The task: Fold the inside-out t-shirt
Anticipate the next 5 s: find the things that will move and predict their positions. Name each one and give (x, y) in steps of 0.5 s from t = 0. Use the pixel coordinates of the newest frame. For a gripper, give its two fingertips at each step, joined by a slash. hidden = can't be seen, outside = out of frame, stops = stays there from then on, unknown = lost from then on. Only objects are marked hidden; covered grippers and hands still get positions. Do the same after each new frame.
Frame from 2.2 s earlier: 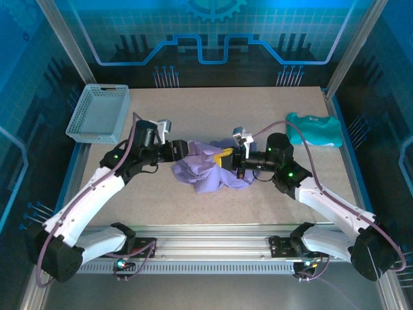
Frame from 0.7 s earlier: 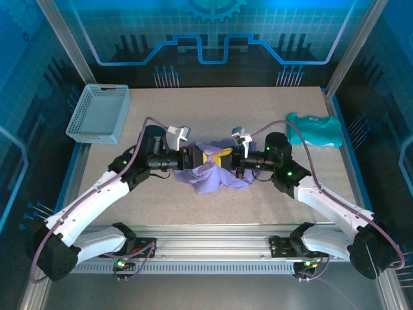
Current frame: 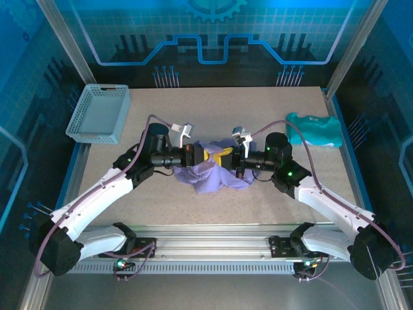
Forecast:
purple t-shirt: (213, 165) (214, 164) (214, 166) (212, 167) (212, 168) (213, 169) (214, 170) (211, 172) (208, 173) (210, 172) (215, 169)
robot's left gripper: (208, 155)/(208, 155) (203, 155)/(203, 155) (198, 153)/(198, 153) (182, 149)/(183, 149) (168, 142)/(168, 142) (173, 144)/(174, 145) (176, 176)/(176, 176) (162, 198)/(162, 198) (158, 198)/(158, 197) (170, 166)/(170, 166) (216, 122)/(216, 122)
robot's right gripper: (215, 156)/(215, 156) (218, 153)/(218, 153) (211, 163)/(214, 158) (211, 151)/(222, 144) (192, 168)/(196, 166) (199, 155)/(199, 155) (212, 193)/(213, 192) (216, 196)/(223, 191) (188, 188)/(196, 181) (196, 164)/(196, 164) (262, 129)/(264, 128)

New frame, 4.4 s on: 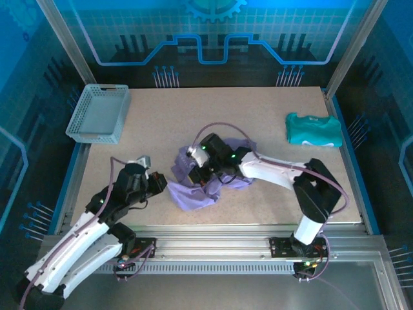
purple t-shirt: (209, 172) (214, 170) (219, 167) (214, 169) (215, 170) (217, 163) (220, 156) (222, 149) (224, 156) (226, 162) (226, 162)
robot's left gripper: (165, 179)/(165, 179) (218, 111)/(218, 111) (194, 177)/(194, 177) (177, 186)/(189, 187) (173, 153)/(186, 146) (189, 147)/(189, 146) (186, 96)/(186, 96) (189, 159)/(191, 159) (175, 169)/(185, 167) (193, 150)/(206, 151) (205, 141)/(205, 141)
robot's right gripper: (190, 178)/(190, 178) (249, 125)/(250, 124) (252, 145)/(255, 145) (234, 151)/(243, 148) (221, 144)/(238, 138) (232, 145)/(232, 145) (257, 91)/(257, 91) (264, 155)/(273, 154) (230, 167)/(242, 164) (234, 152)/(245, 150) (250, 169)/(250, 169)

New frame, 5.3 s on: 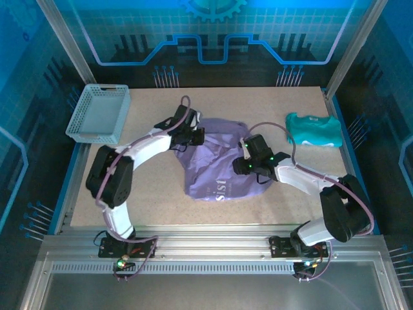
robot's left gripper: (202, 139)/(202, 139) (202, 130)/(202, 130) (198, 134)/(199, 134) (189, 137)/(189, 137) (188, 155)/(197, 156) (211, 159)/(219, 162) (226, 157)/(230, 158) (215, 152)/(215, 152) (206, 158)/(206, 158) (206, 159)/(206, 160) (198, 155)/(198, 155)
robot's right gripper: (236, 165)/(246, 163) (224, 148)/(237, 144) (224, 138)/(225, 137) (225, 143)/(225, 143) (225, 145)/(225, 145) (230, 147)/(230, 147) (232, 145)/(232, 145) (239, 146)/(239, 146) (232, 150)/(240, 146) (217, 166)/(226, 153) (216, 153)/(216, 153)

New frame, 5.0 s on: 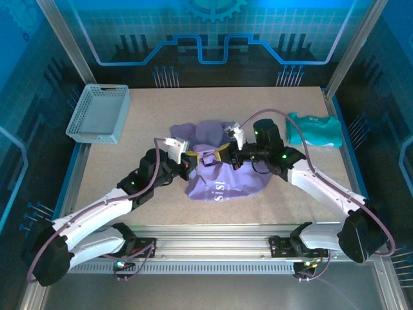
robot's left gripper: (198, 155)/(198, 155) (183, 157)/(191, 160) (202, 163)/(208, 166) (206, 159)/(212, 161) (210, 160)/(211, 160) (208, 157)/(208, 158) (209, 150)/(209, 150) (209, 150)/(209, 150) (200, 149)/(204, 149) (195, 154)/(203, 156) (196, 155)/(200, 156)
robot's right gripper: (216, 153)/(216, 153) (214, 151)/(214, 151) (215, 150)/(215, 150) (216, 149)/(216, 149) (217, 148)/(217, 148) (219, 143)/(221, 142) (226, 153)/(232, 146) (212, 157)/(214, 154) (218, 152)/(218, 152) stops

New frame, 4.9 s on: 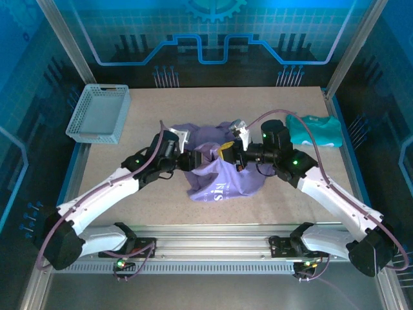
robot's left gripper: (192, 156)/(200, 157) (189, 149)/(196, 150) (199, 151)/(207, 156) (207, 146)/(217, 153) (210, 143)/(216, 146) (211, 142)/(215, 144) (210, 142)/(210, 142) (204, 148)/(204, 148) (201, 143)/(202, 143) stops
robot's right gripper: (219, 150)/(219, 150) (226, 142)/(226, 142) (221, 145)/(221, 145) (220, 145)/(220, 145) (221, 145)/(221, 145) (221, 146)/(221, 146) (228, 142)/(228, 142) (225, 141)/(226, 141) (232, 151)/(237, 148) (211, 163)/(216, 159) (203, 159)/(208, 154)

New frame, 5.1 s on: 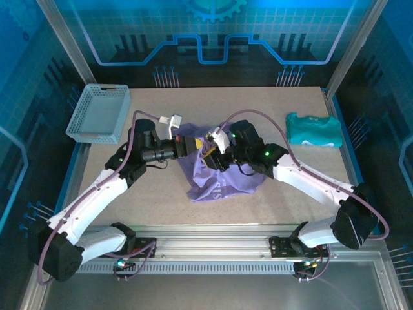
robot's left gripper: (201, 143)/(201, 143) (197, 141)/(197, 141) (198, 142)/(198, 142) (198, 142)/(198, 142) (199, 143)/(199, 143) (198, 143)/(198, 143) (197, 143)/(197, 143) (191, 149)/(191, 149) (198, 147)/(198, 147) stops
robot's right gripper: (204, 159)/(206, 156) (205, 157)/(205, 157) (192, 171)/(193, 169) (219, 157)/(224, 153) (218, 152)/(225, 149) (216, 150)/(216, 150) (218, 143)/(218, 143) (219, 149)/(219, 149) (223, 155)/(224, 154) (220, 164)/(229, 158) (208, 159)/(217, 150)

